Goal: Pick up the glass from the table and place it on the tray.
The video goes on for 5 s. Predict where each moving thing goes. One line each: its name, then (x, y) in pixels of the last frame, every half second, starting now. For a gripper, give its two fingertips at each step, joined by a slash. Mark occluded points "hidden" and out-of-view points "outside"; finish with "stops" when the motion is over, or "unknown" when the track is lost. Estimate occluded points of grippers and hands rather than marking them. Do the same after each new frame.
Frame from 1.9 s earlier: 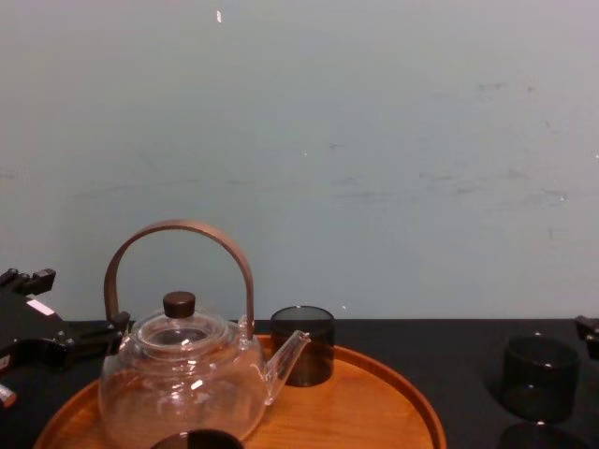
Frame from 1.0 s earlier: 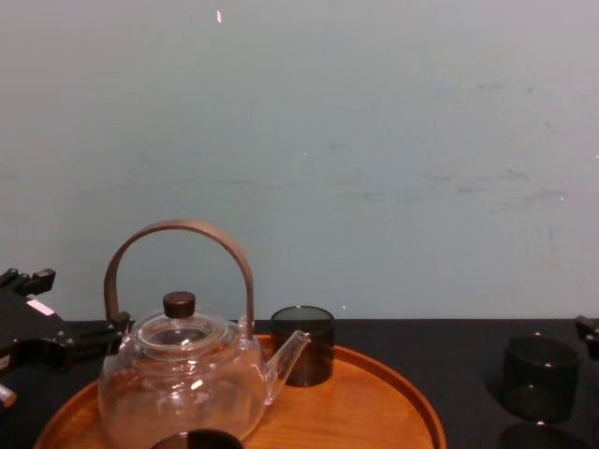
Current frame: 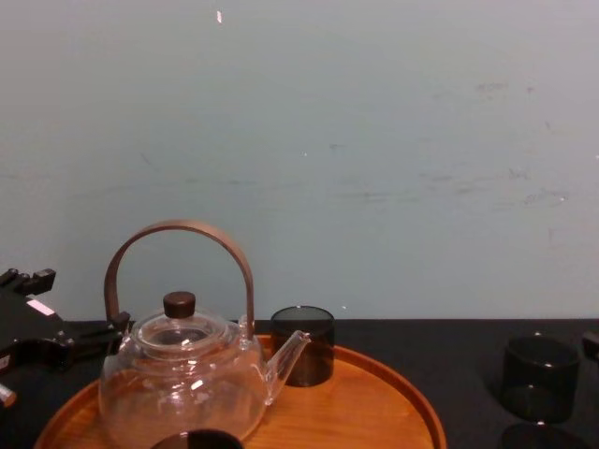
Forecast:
dark tinted glass: (543, 442) (543, 442) (543, 442) (543, 442) (541, 442) (539, 442) (539, 442) (538, 441) (531, 439) (524, 438) (521, 437)
right gripper: (586, 342)/(597, 311) (564, 378)/(597, 341) (545, 421)/(595, 379) (533, 447)/(591, 404) outside outside outside outside outside (479, 447)/(536, 447) (476, 447)/(533, 446)

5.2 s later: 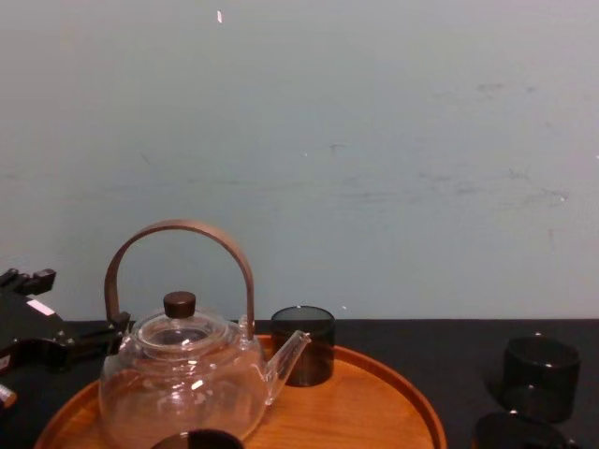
dark tinted glass: (520, 437) (502, 420) (450, 394) (389, 392) (337, 406) (335, 426) (331, 433) (326, 435) (322, 438) stops
right gripper: (475, 447)/(532, 445) (452, 442)/(511, 410) (402, 420)/(461, 372) (342, 422)/(403, 370) (291, 443)/(353, 388) (290, 447)/(350, 419) (287, 447)/(347, 430) (282, 447)/(343, 438) (278, 447)/(339, 445) outside outside

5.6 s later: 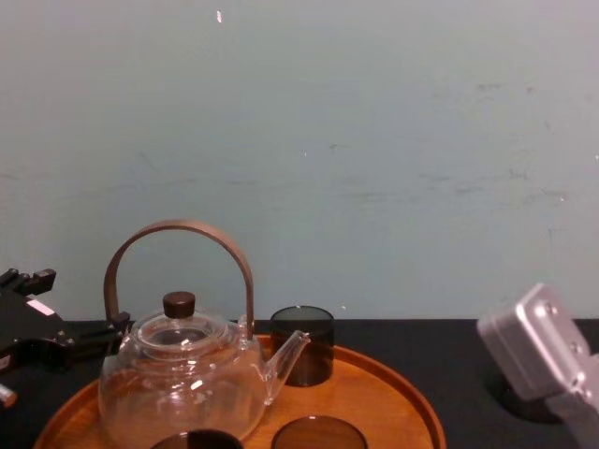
dark tinted glass: (540, 378) (540, 378) (540, 378) (540, 378) (540, 378) (540, 378) (538, 377) (529, 373) stops
right gripper: outside outside (507, 447)/(564, 425) (533, 437)/(589, 399) (552, 413)/(597, 371) (557, 400)/(597, 361) (538, 389)/(593, 354) (509, 389)/(563, 360) (506, 378)/(560, 352) (496, 368)/(550, 344) (490, 365)/(546, 342)

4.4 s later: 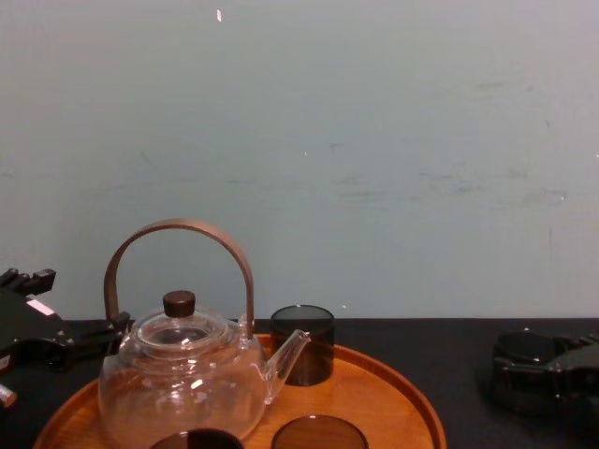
dark tinted glass: (529, 373) (529, 373) (528, 372) (526, 371) (504, 353) (478, 340) (457, 336) (443, 336) (426, 340) (405, 345) (387, 351)
right gripper: (498, 369)/(551, 344) (490, 365)/(547, 342) (492, 364)/(546, 342) (491, 362)/(544, 341) (468, 346)/(522, 320) (441, 333)/(496, 303) (419, 330)/(475, 297) (405, 330)/(460, 296) (388, 335)/(443, 301) (368, 340)/(422, 306) (350, 347)/(404, 312)

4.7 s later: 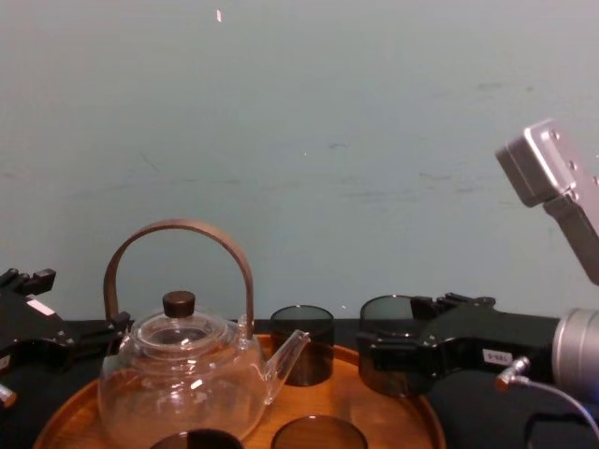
dark tinted glass: (397, 346) (381, 354) (371, 365) (368, 380) (367, 384) (366, 388) (363, 399) stops
right gripper: (360, 342)/(415, 308) (343, 350)/(397, 314) (332, 362)/(386, 326) (330, 378)/(383, 341) (329, 382)/(382, 345) (328, 383)/(381, 345) (330, 386)/(385, 346) (342, 398)/(397, 358) (356, 410)/(410, 369) (380, 416)/(436, 370) (426, 400)/(485, 356)

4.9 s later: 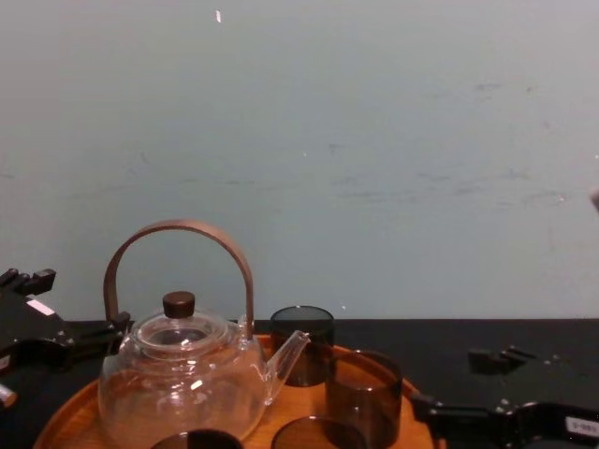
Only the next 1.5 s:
right gripper: (415, 406)/(473, 361) (472, 375)/(535, 337) (514, 352)/(573, 317) (546, 335)/(597, 302)

